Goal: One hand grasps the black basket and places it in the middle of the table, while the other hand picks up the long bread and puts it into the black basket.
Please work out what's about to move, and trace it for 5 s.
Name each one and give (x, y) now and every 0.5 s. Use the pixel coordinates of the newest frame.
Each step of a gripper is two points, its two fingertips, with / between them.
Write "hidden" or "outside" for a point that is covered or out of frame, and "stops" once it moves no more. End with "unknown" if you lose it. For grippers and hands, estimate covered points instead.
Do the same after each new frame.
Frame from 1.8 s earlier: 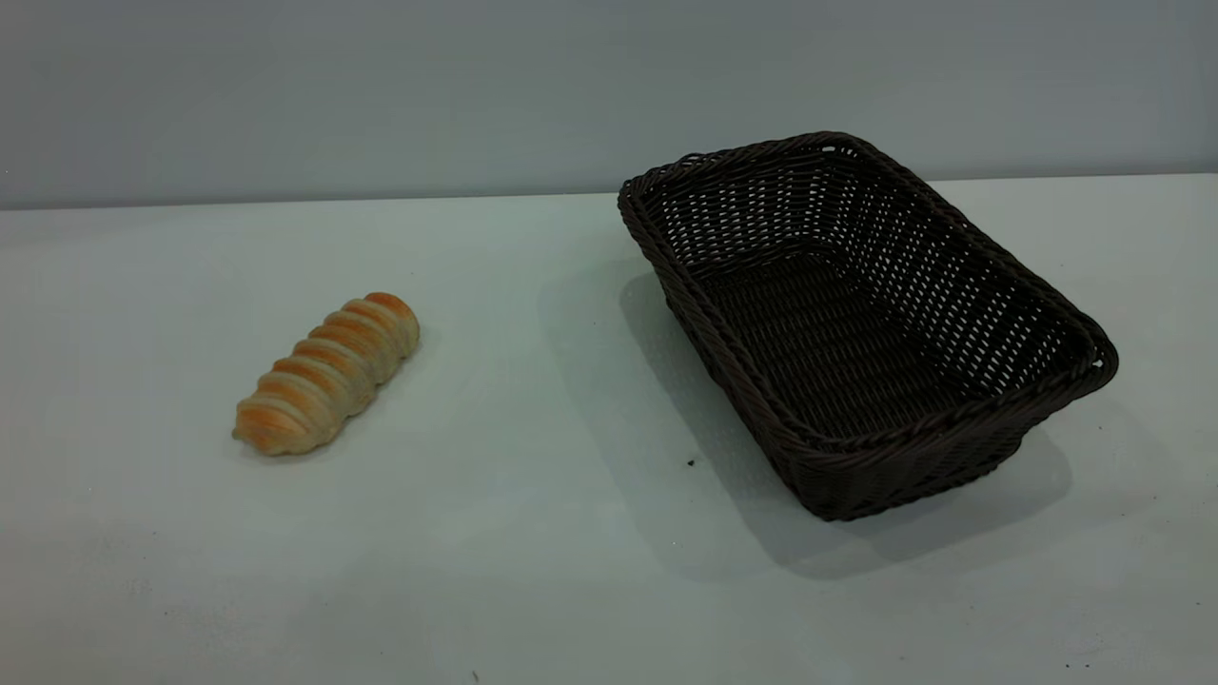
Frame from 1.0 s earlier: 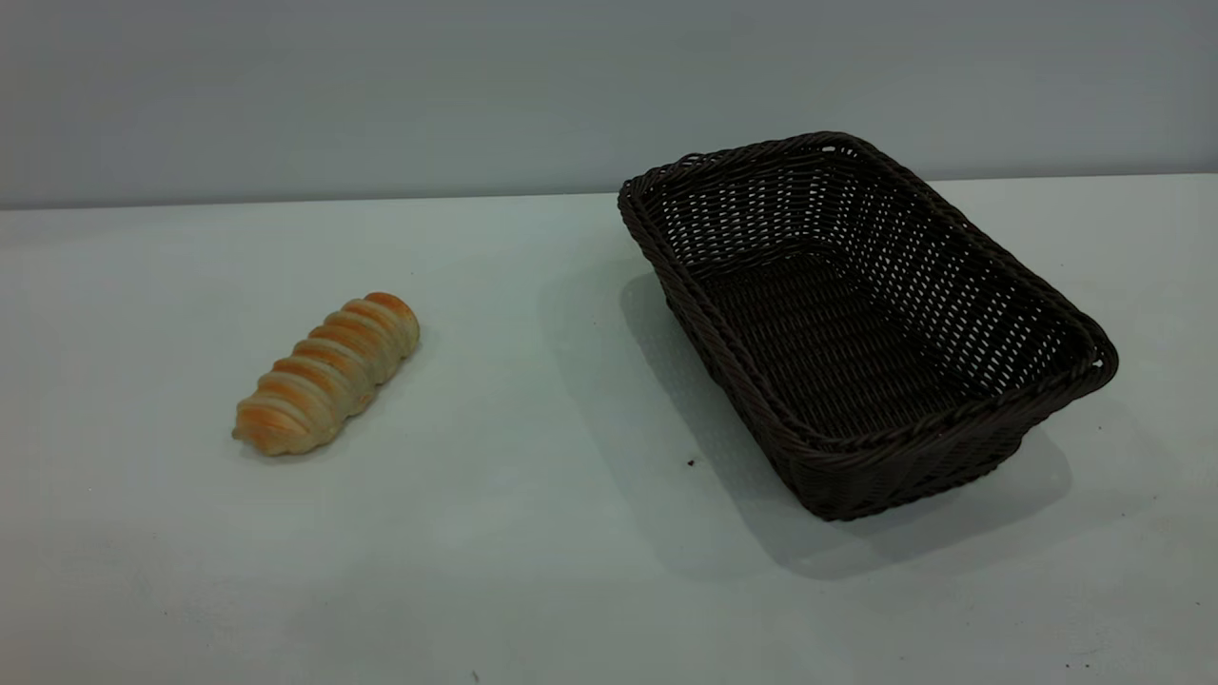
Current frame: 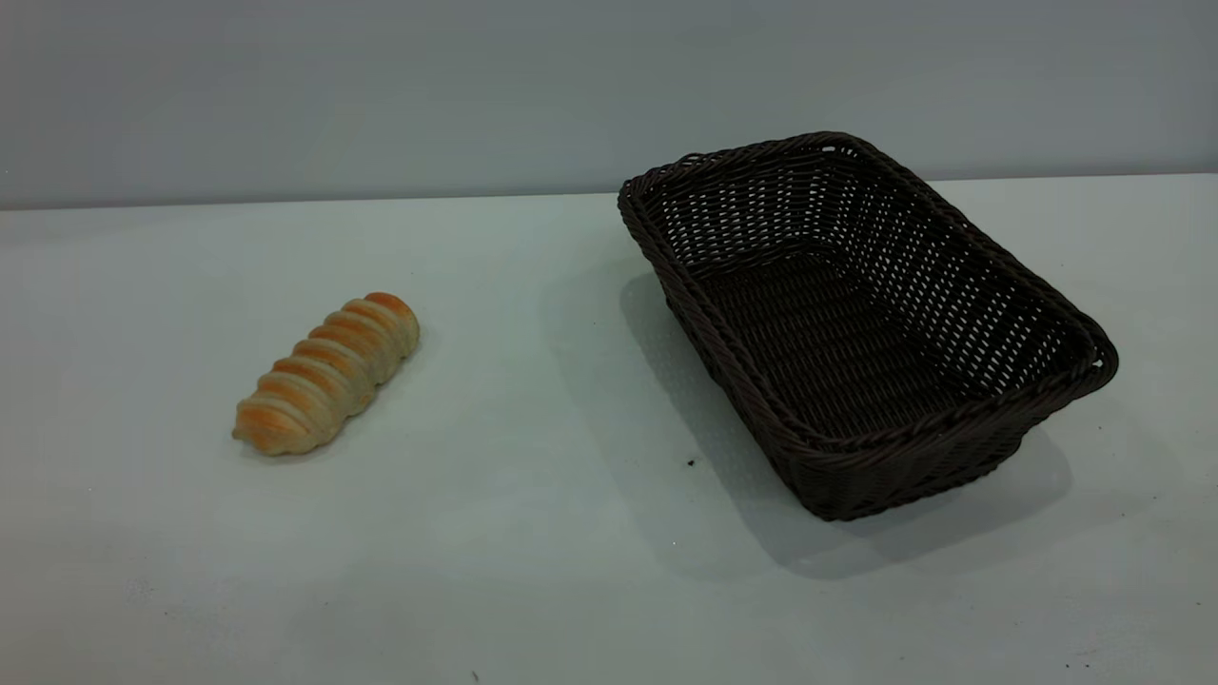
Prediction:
black wicker basket: (866, 325) (866, 325) (866, 325) (866, 325) (866, 325) (866, 325) (866, 325) (808, 283) (733, 278) (689, 414) (657, 472)
robot's right gripper: outside outside outside (1148, 283)/outside (936, 357)/(1023, 394) (936, 343)/(1025, 404) (945, 385)/(1025, 451) (975, 430)/(998, 450) (921, 262)/(933, 268) (901, 418)/(914, 421) (850, 404)/(900, 413)

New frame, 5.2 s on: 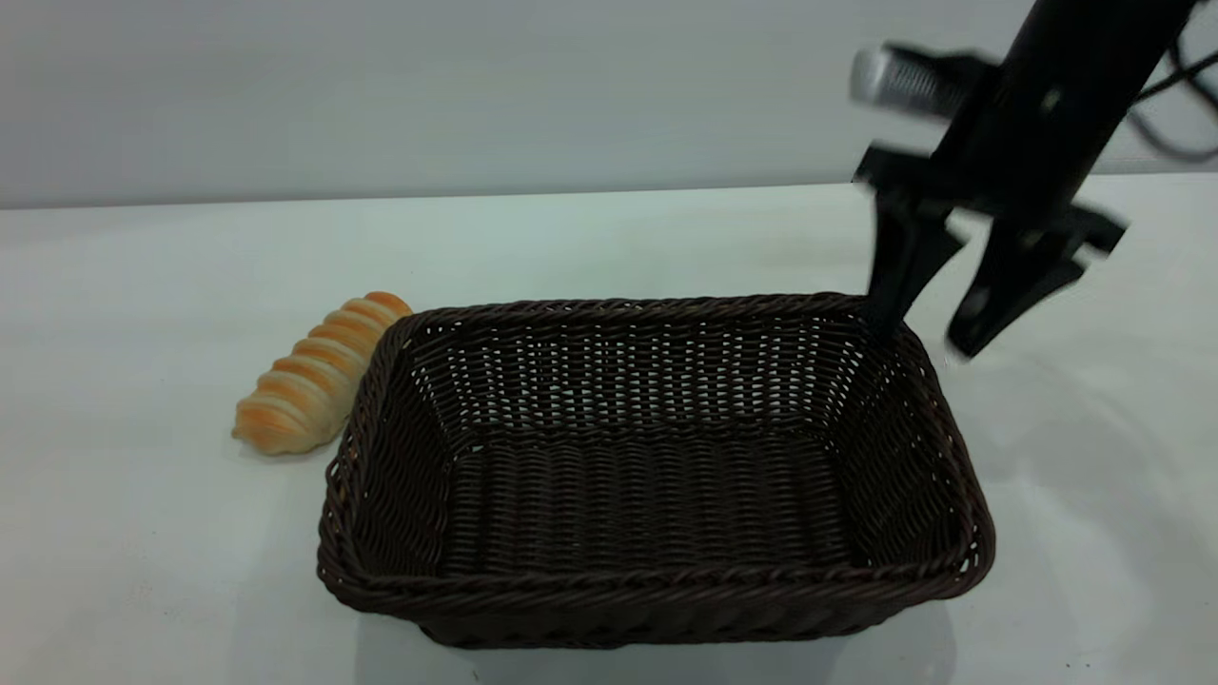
long ridged bread: (327, 373) (327, 373) (327, 373) (327, 373) (328, 368) (382, 274) (487, 237) (574, 365) (660, 493) stops
robot's left gripper: outside outside outside (245, 236)/(306, 230) (316, 361)/(365, 357) (336, 160)/(342, 159) (557, 234)/(562, 235) (634, 334)/(648, 336) (575, 296)/(608, 308) outside outside
robot's right gripper: (873, 335)/(948, 350) (1098, 153)/(1183, 145) outside outside outside outside outside outside outside outside outside

